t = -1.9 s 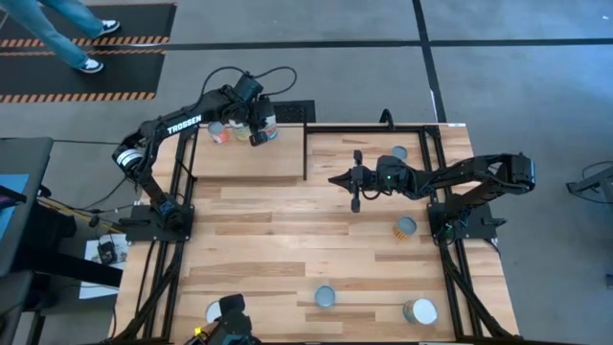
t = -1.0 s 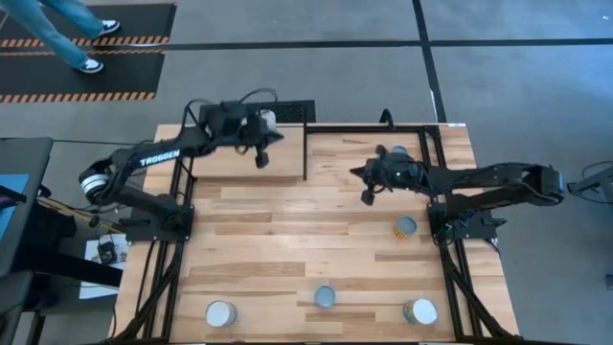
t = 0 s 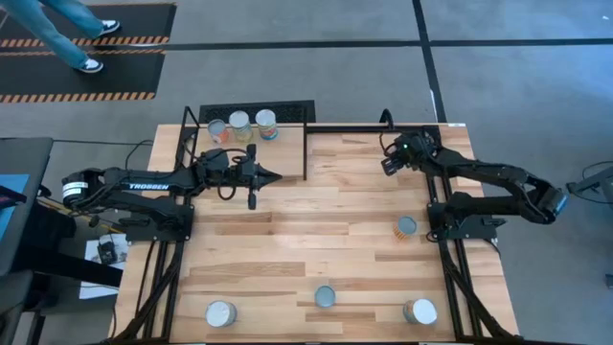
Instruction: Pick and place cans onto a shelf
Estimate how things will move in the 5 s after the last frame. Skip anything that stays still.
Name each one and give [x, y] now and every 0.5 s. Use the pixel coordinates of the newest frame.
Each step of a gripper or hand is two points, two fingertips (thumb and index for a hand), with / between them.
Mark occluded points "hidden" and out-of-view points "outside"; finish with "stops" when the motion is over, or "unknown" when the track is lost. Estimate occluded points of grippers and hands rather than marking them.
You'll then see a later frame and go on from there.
robot's left gripper: [282, 177]/[282, 177] [282, 177]/[282, 177] [281, 178]/[281, 178] [281, 178]/[281, 178] [281, 179]/[281, 179] [281, 180]/[281, 180] [280, 182]/[280, 182] [280, 204]/[280, 204] [288, 211]/[287, 216] [289, 211]/[288, 215] [284, 198]/[284, 198]
robot's right gripper: [392, 155]/[401, 150] [388, 159]/[397, 153] [381, 161]/[381, 161] [328, 203]/[328, 203] [293, 212]/[293, 211] [291, 218]/[290, 212] [311, 205]/[311, 205] [330, 184]/[330, 183] stops

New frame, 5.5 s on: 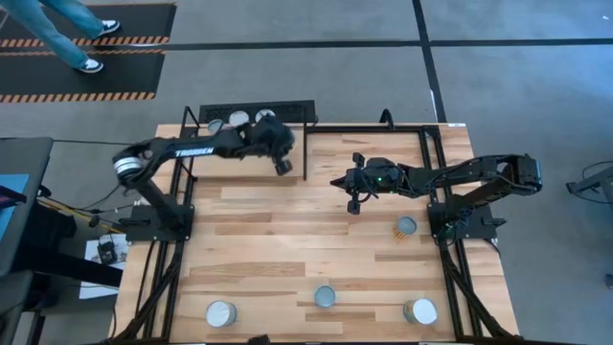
robot's left gripper: [291, 148]/[291, 148] [293, 139]/[293, 139] [292, 137]/[293, 138] [293, 139]/[293, 140] [291, 138]/[292, 141] [286, 125]/[287, 128] [266, 110]/[267, 111] [266, 115]/[266, 115] [262, 121]/[262, 121] [265, 117]/[265, 117] [268, 117]/[268, 117]

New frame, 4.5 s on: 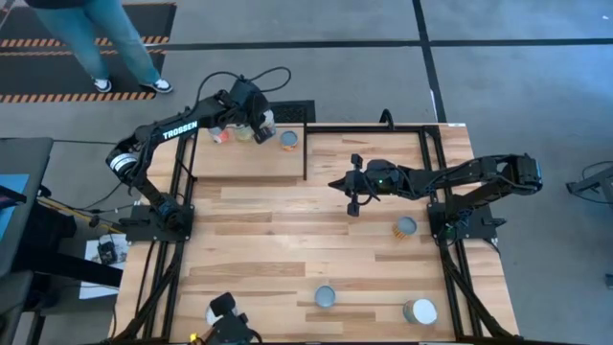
human hand on the left: outside outside outside outside [132, 1]/[127, 4] outside outside outside outside outside [399, 0]/[403, 4]
robot's left gripper: [265, 117]/[265, 117] [268, 117]/[268, 117] [263, 121]/[263, 121] [261, 119]/[261, 119] [276, 126]/[276, 126] [286, 150]/[286, 150] [293, 151]/[293, 151] [290, 147]/[290, 147] [287, 143]/[287, 143] [292, 142]/[292, 142] [280, 157]/[280, 157]

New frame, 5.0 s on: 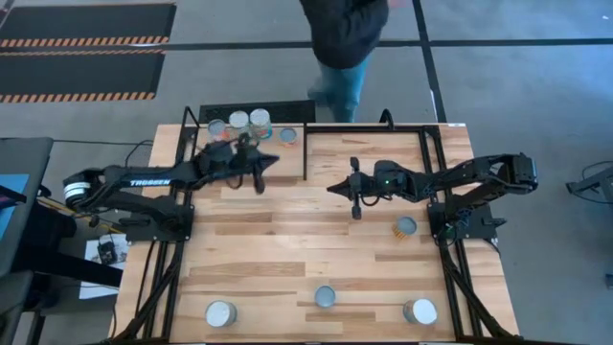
can with orange striped label: [405, 227] hidden hidden hidden [326, 216] hidden hidden [291, 212] [291, 212] [282, 197] [271, 179]
human hand on the left: [399, 0]/[403, 4] [426, 10]/[433, 15] [452, 19]/[463, 27] [476, 21]/[483, 31] [458, 28]/[463, 39] [424, 28]/[429, 39] [389, 26]/[395, 36] [397, 7]/[403, 16] [386, 1]/[390, 8] [362, 4]/[366, 12] [334, 10]/[338, 20]
human hand on the right: outside outside [526, 2]/[519, 11] [550, 28]/[539, 37] [530, 50]/[515, 53] [497, 45]/[481, 49] [460, 33]/[443, 40] [462, 16]/[448, 21] [446, 12]/[432, 16] [420, 13]/[406, 19] [391, 15]/[376, 23]
robot's left gripper: [280, 157]/[280, 157] [276, 184]/[276, 184] [276, 185]/[276, 185] [276, 185]/[276, 185] [276, 185]/[276, 185] [276, 185]/[276, 185] [276, 186]/[276, 186] [277, 193]/[277, 193] [290, 212]/[290, 214] [294, 211]/[294, 217] [276, 183]/[276, 184]
robot's right gripper: [327, 190]/[327, 190] [358, 213]/[358, 213] [395, 229]/[400, 223] [400, 232]/[405, 225] [358, 225]/[358, 223] [308, 218]/[308, 216] [294, 218]/[292, 211] [311, 207]/[311, 206] [330, 198]/[330, 198] stops

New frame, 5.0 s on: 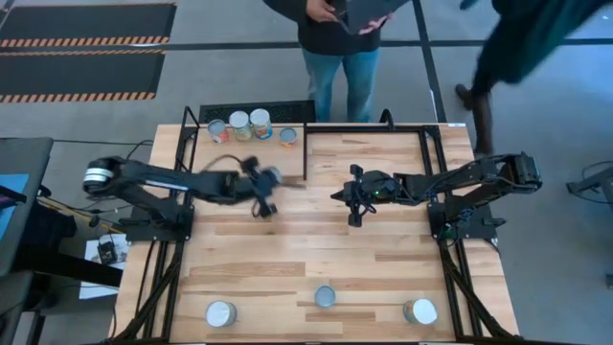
can with orange striped label: [271, 179] hidden hidden hidden hidden hidden hidden hidden [218, 148] stops
human hand on the left: [334, 10]/[338, 20] [377, 16]/[382, 27] [435, 28]/[441, 39] [478, 58]/[486, 69] [540, 69]/[545, 80] [601, 79]/[605, 90] [594, 66]/[594, 80] [559, 38]/[557, 51] [531, 15]/[527, 26] [526, 18]/[521, 30] [525, 24]/[517, 35]
human hand on the right: [391, 15]/[376, 23] [441, 25]/[424, 34] [503, 40]/[487, 46] outside outside outside [580, 135]/[553, 127] [552, 102]/[521, 93] [533, 75]/[504, 67] [509, 76]/[484, 62] [484, 74]/[467, 55]
robot's left gripper: [276, 183]/[276, 184] [225, 159]/[225, 159] [223, 149]/[223, 149] [223, 147]/[223, 147] [225, 148]/[226, 148] [226, 148]/[226, 149] [223, 147]/[226, 148] [228, 144]/[230, 145] [257, 169]/[258, 171] [260, 221]/[260, 221] [247, 274]/[247, 274]

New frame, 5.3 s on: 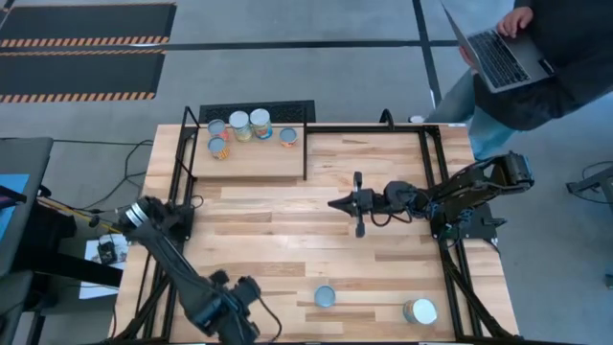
tall can with pale blue label: hidden hidden hidden hidden [255, 245] hidden hidden [241, 145] stops
human hand on the right: [473, 67]/[461, 49] [463, 40]/[451, 25] [457, 13]/[445, 2] outside outside outside outside outside outside outside [410, 19]/[412, 6]
robot's left gripper: [240, 306]/[241, 309] [223, 316]/[231, 323] [224, 313]/[230, 316] [240, 298]/[240, 298] [268, 214]/[268, 214] [251, 154]/[251, 154] [246, 147]/[246, 147] [245, 143]/[245, 143] [244, 142]/[245, 143] [245, 136]/[246, 137] [283, 171]/[284, 173]

